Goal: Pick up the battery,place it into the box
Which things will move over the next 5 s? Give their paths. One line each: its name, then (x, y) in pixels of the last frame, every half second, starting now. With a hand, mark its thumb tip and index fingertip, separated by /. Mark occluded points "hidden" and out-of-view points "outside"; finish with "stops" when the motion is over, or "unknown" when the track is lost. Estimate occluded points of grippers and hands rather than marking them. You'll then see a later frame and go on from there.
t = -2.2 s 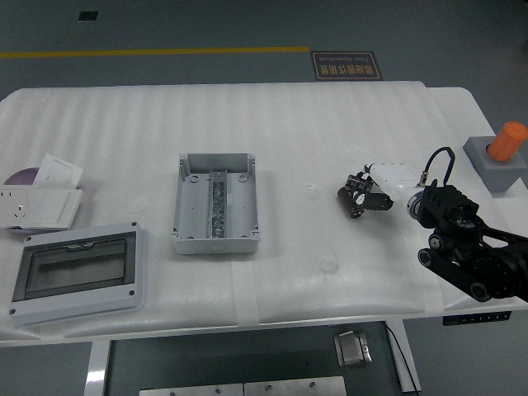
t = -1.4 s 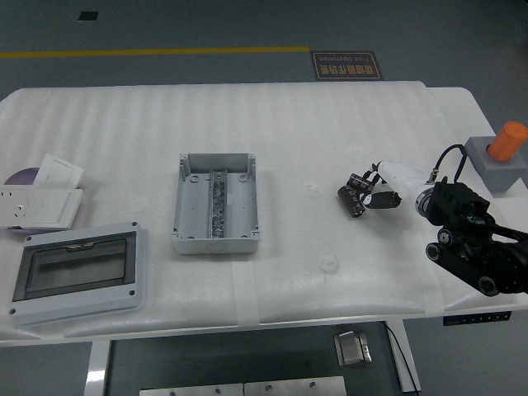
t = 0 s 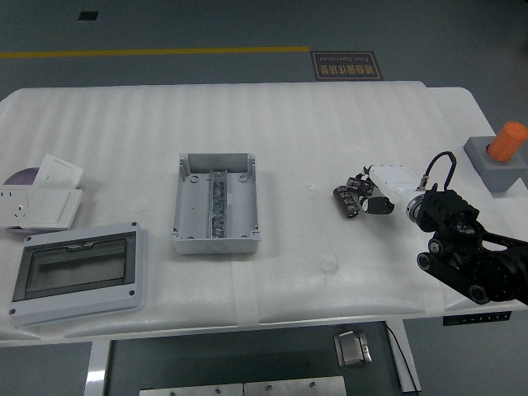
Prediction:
dark cylindrical battery: (361, 186) (341, 165) (272, 163) (238, 192) (243, 220) stops
five-fingered robot hand: (361, 195)/(356, 177) (342, 174)/(337, 155) (274, 173)/(266, 151) (230, 192)/(221, 160) (238, 207)/(231, 163) (311, 205)/(302, 160) (351, 213)/(341, 170) (357, 220)/(344, 176) (356, 218)/(343, 177) (359, 206)/(342, 178) (360, 197)/(343, 177)

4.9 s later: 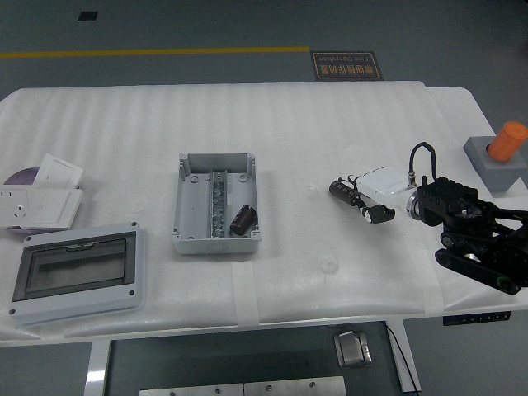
five-fingered robot hand: (357, 201)/(339, 179) (372, 178)/(360, 171) (357, 192)/(349, 147) (337, 187)/(350, 144) (325, 198)/(346, 164) (338, 199)/(356, 173) (337, 198)/(355, 175) (344, 197)/(357, 182) (346, 196)/(358, 183) (343, 185)/(351, 176) (335, 175)/(340, 168)

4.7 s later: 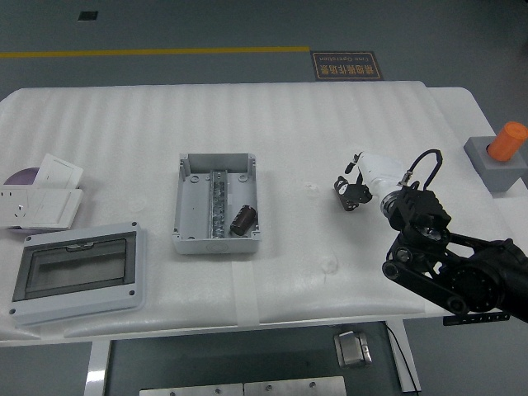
dark cylindrical battery: (346, 196) (346, 196) (346, 196) (346, 196) (346, 196) (346, 196) (346, 196) (346, 196) (346, 195) (345, 183) (301, 167)
five-fingered robot hand: (340, 178)/(346, 172) (332, 172)/(337, 166) (322, 194)/(339, 166) (327, 200)/(347, 167) (331, 200)/(344, 163) (347, 206)/(340, 164) (360, 210)/(339, 167) (356, 212)/(336, 172) (354, 211)/(335, 176) (352, 199)/(335, 166) (306, 185)/(293, 147)

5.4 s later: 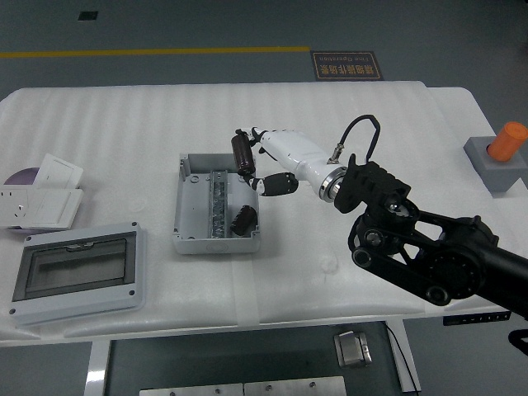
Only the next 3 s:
dark cylindrical battery: (243, 155) (224, 209) (212, 207) (213, 207) (210, 211) (214, 205) (210, 214)
five-fingered robot hand: (245, 176)/(236, 131) (230, 221)/(224, 167) (262, 177)/(271, 123) (359, 137)/(384, 97) (372, 139)/(401, 104) (376, 142)/(404, 110) (370, 138)/(398, 105)

